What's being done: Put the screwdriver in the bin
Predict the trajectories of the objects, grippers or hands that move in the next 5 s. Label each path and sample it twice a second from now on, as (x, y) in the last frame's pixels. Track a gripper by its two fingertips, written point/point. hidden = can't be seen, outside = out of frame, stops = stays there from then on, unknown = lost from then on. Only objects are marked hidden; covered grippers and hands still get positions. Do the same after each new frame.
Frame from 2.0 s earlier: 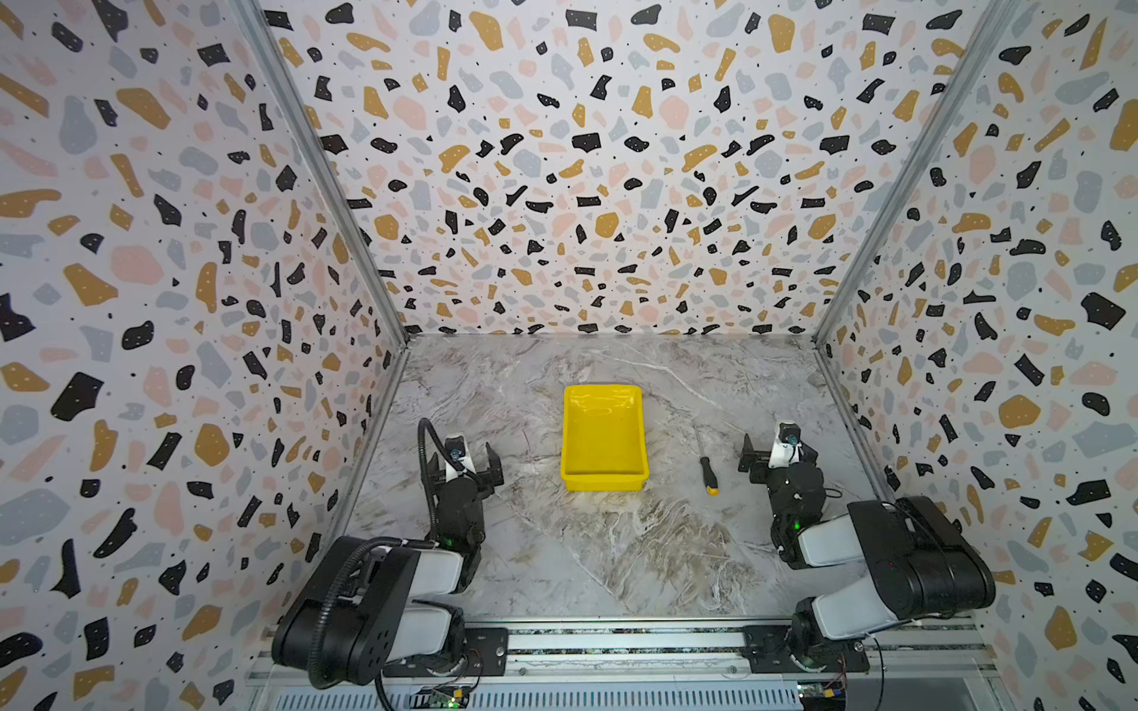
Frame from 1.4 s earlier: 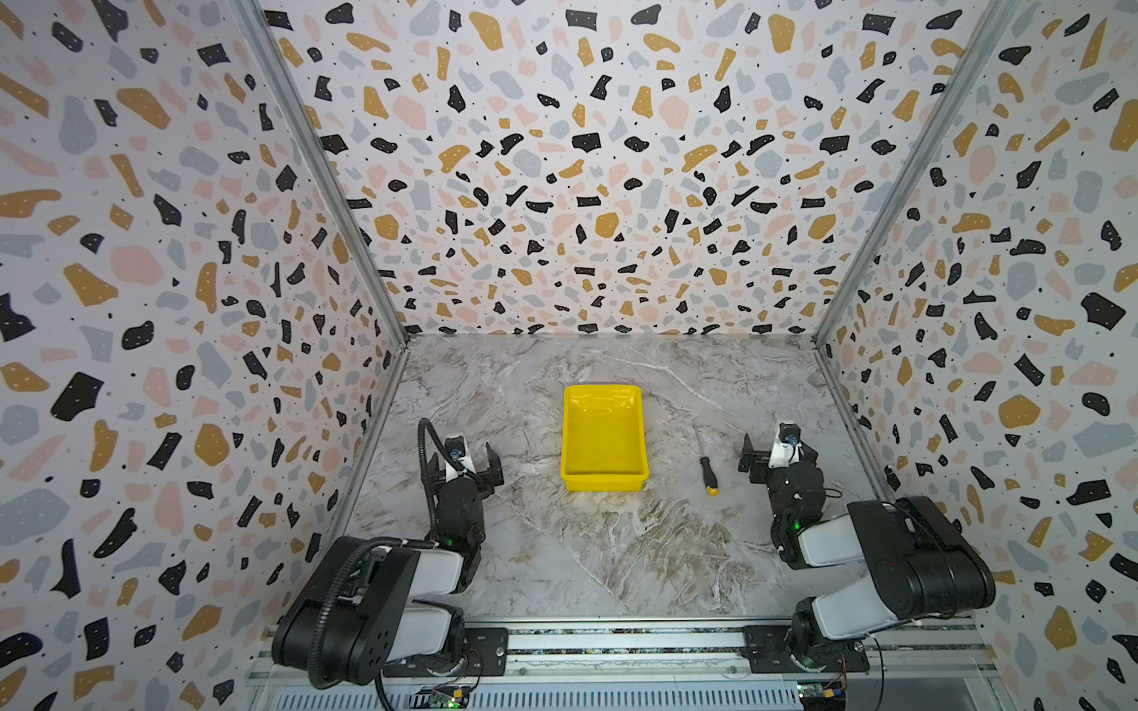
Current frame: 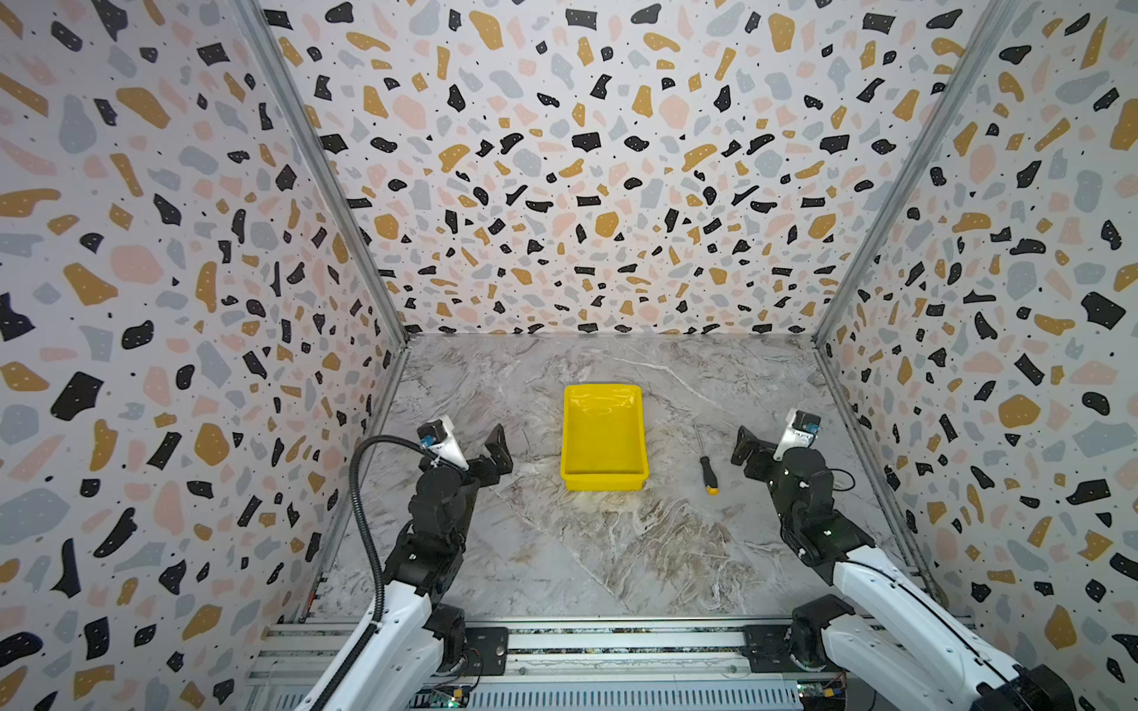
left gripper: (446, 418)/(500, 423) (441, 450)/(489, 460) (432, 460)/(478, 469) stops
right gripper: (742, 425)/(791, 411) (737, 470)/(783, 453) (723, 467)/(758, 455) (694, 477)/(720, 473) (697, 478)/(718, 475) (698, 478)/(716, 475) (699, 478)/(715, 475) (692, 472)/(707, 468) (651, 447)/(665, 443) (608, 450)/(622, 447) (587, 453)/(601, 449)

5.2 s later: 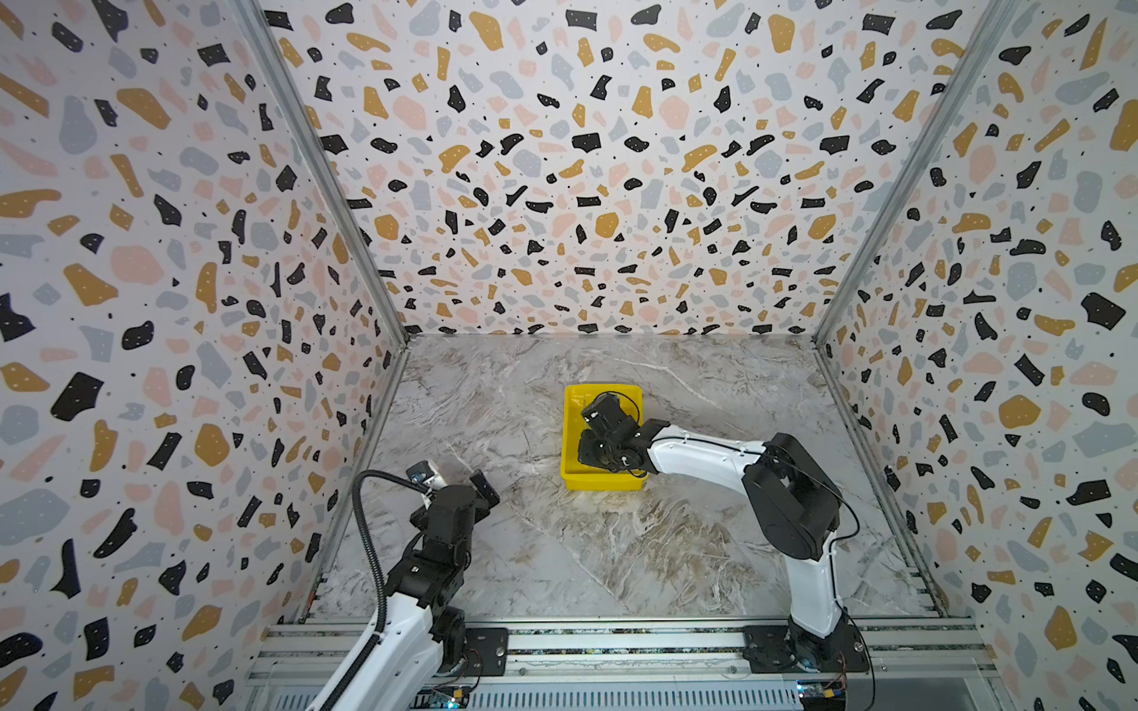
left gripper: (432, 460)/(478, 469) (432, 460)/(478, 469) (432, 460)/(479, 469) (432, 460)/(480, 470) (434, 460)/(482, 471) (434, 460)/(480, 469) (434, 460)/(480, 469) (431, 458)/(478, 463) (422, 448)/(470, 442) (423, 446)/(472, 434) (436, 452)/(486, 446)
right gripper: (585, 453)/(599, 450) (584, 453)/(600, 450) (589, 442)/(617, 435) (653, 407)/(691, 391) (735, 441)/(784, 440) (745, 432)/(795, 437) stops

